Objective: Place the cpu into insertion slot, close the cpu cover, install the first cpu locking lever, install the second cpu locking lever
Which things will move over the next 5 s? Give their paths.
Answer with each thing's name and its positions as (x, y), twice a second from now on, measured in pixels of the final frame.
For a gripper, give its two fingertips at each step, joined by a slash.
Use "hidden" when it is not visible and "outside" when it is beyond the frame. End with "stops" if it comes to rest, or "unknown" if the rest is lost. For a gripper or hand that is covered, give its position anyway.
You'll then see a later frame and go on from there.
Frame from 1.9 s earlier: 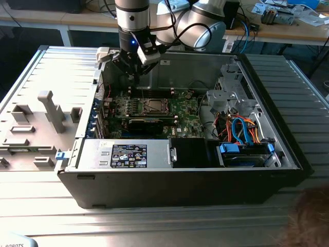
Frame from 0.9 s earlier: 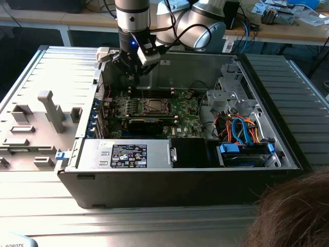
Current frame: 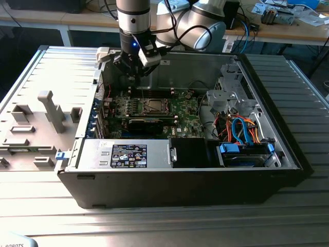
metal cpu locking lever: (143, 94) (143, 94) (143, 94) (143, 93) (143, 93) (144, 93) (144, 93) (146, 93) (148, 93) (150, 94) (152, 94)

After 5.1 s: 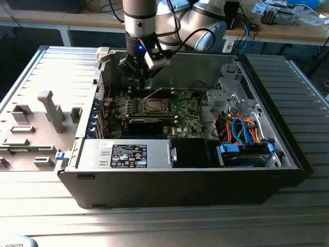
gripper: (142, 88)/(142, 88) (143, 90)/(143, 90) (143, 91)/(143, 91) (143, 93)/(143, 93) (143, 94)/(143, 94) (143, 95)/(143, 95) (143, 95)/(143, 95) stops

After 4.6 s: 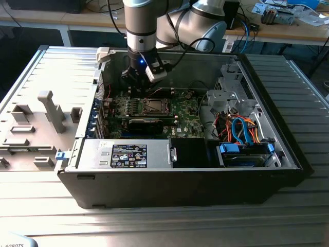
gripper: (144, 97)/(143, 97) (144, 98)/(144, 98) (144, 97)/(144, 97) (146, 97)/(146, 97) (148, 97)/(148, 97) (149, 97)/(149, 97) (152, 98)/(152, 98) (154, 98)/(154, 98) (156, 99)/(156, 99) (157, 99)/(157, 99) (159, 99)/(159, 99)

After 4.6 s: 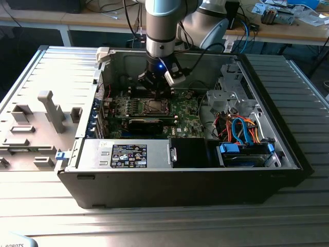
gripper: (158, 99)/(157, 99) (159, 99)/(159, 99) (162, 99)/(162, 99) (162, 98)/(162, 98) (162, 96)/(162, 96) (162, 97)/(162, 97) (163, 102)/(163, 102) (163, 104)/(163, 104) (163, 106)/(163, 106) stops

